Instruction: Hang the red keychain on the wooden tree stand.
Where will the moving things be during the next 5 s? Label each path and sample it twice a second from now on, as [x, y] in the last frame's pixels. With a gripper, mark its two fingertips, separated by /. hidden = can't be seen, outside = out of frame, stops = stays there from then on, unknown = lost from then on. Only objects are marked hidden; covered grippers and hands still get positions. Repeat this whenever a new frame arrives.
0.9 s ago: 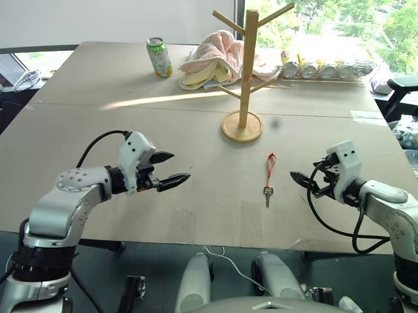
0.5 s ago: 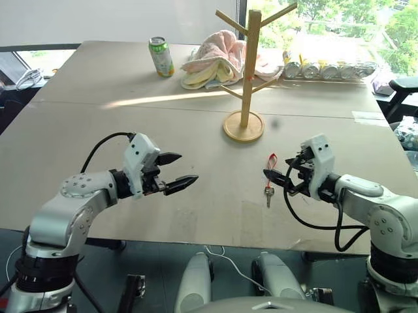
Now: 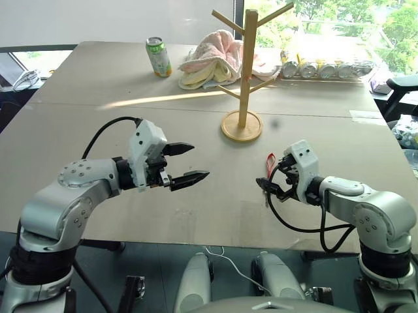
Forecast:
key with red loop keychain: [269, 181] [269, 181] [261, 180] [264, 158] [264, 110] [268, 96] [263, 90] [253, 95] [259, 95] stops
left gripper: [195, 147]/[210, 172] [201, 147]/[211, 178] [202, 150]/[211, 181] [191, 137]/[204, 165] [184, 106]/[206, 126] [185, 93]/[210, 112] [193, 87]/[218, 108] stops
right gripper: [255, 179]/[277, 164] [255, 178]/[272, 163] [261, 175]/[264, 173] [266, 154]/[269, 152] [267, 109]/[270, 107] [271, 98]/[274, 95] [265, 91]/[268, 88] [256, 98]/[259, 95] [263, 93]/[265, 91] [264, 94]/[267, 91] [266, 94]/[269, 92]

